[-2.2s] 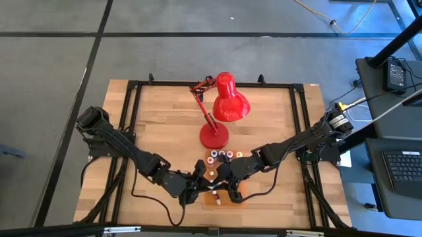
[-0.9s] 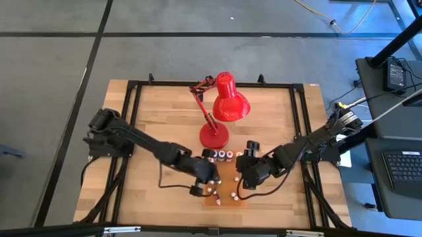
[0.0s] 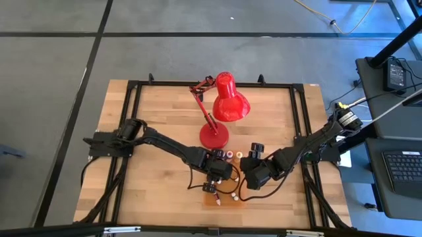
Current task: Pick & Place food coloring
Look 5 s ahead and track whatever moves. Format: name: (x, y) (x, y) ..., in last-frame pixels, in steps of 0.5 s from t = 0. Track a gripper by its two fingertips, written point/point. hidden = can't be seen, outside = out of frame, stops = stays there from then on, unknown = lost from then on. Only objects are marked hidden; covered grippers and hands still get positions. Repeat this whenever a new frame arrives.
robot's left gripper: (220, 174)/(220, 175) (220, 175)/(220, 178) (221, 174)/(220, 178) (219, 175)/(217, 182) (209, 187)/(206, 194) (200, 188)/(198, 196) (199, 193)/(196, 200) (199, 193)/(197, 200) (206, 189)/(202, 195) (206, 187)/(203, 194) (181, 168)/(179, 175)
robot's right gripper: (243, 170)/(245, 160) (243, 170)/(245, 160) (244, 171)/(245, 161) (240, 173)/(241, 163) (232, 189)/(229, 178) (225, 195)/(224, 184) (234, 195)/(235, 187) (237, 203)/(239, 196) (239, 198)/(241, 191) (239, 187)/(240, 180) (243, 184)/(244, 176)

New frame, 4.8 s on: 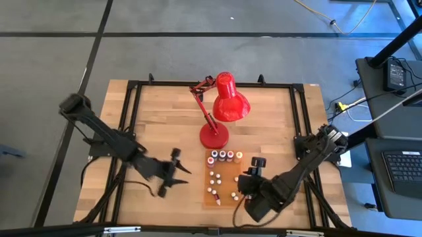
robot's left gripper: (193, 175)/(190, 182) (171, 158)/(168, 165) (163, 147)/(161, 154) (163, 131)/(163, 138) (167, 127)/(167, 133) stops
robot's right gripper: (244, 180)/(245, 173) (243, 184)/(242, 176) (255, 160)/(253, 153) (259, 142)/(257, 136) (261, 133)/(261, 127) (266, 136)/(265, 130) stops

